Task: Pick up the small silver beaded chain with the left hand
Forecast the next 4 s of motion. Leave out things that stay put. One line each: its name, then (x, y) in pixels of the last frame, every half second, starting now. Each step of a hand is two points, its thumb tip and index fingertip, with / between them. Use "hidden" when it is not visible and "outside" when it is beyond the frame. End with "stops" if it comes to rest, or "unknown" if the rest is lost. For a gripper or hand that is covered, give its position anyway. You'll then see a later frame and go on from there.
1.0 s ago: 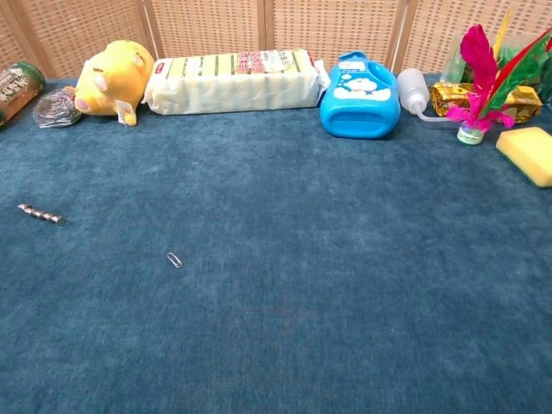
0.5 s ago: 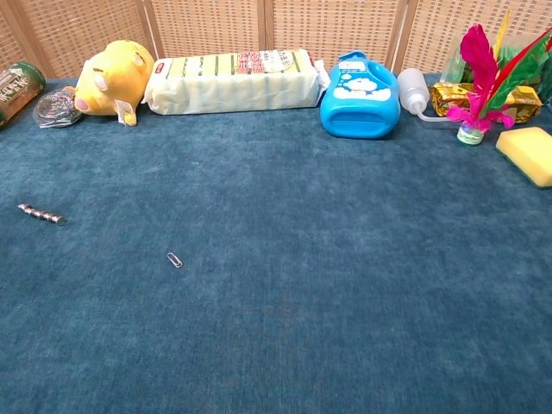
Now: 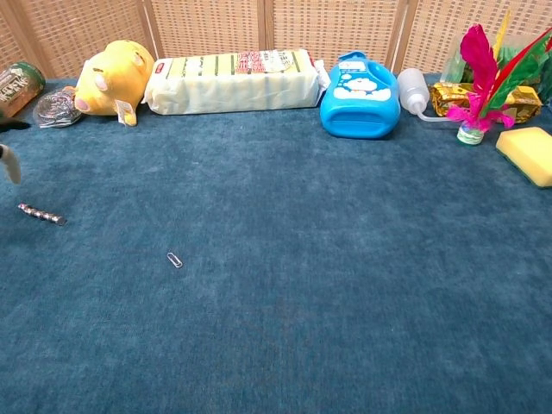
silver beaded chain: (42, 215) (42, 215) (42, 215) (42, 215) (42, 215) (43, 213) (41, 203) (51, 170) (88, 152)
left robot hand: (0, 207)/(16, 181) (3, 211)/(23, 186) (14, 214)/(32, 190) (21, 215)/(38, 195) (25, 216)/(38, 201) (27, 214)/(35, 204) (23, 201)/(29, 193) (34, 165)/(40, 156) (71, 145)/(80, 136)

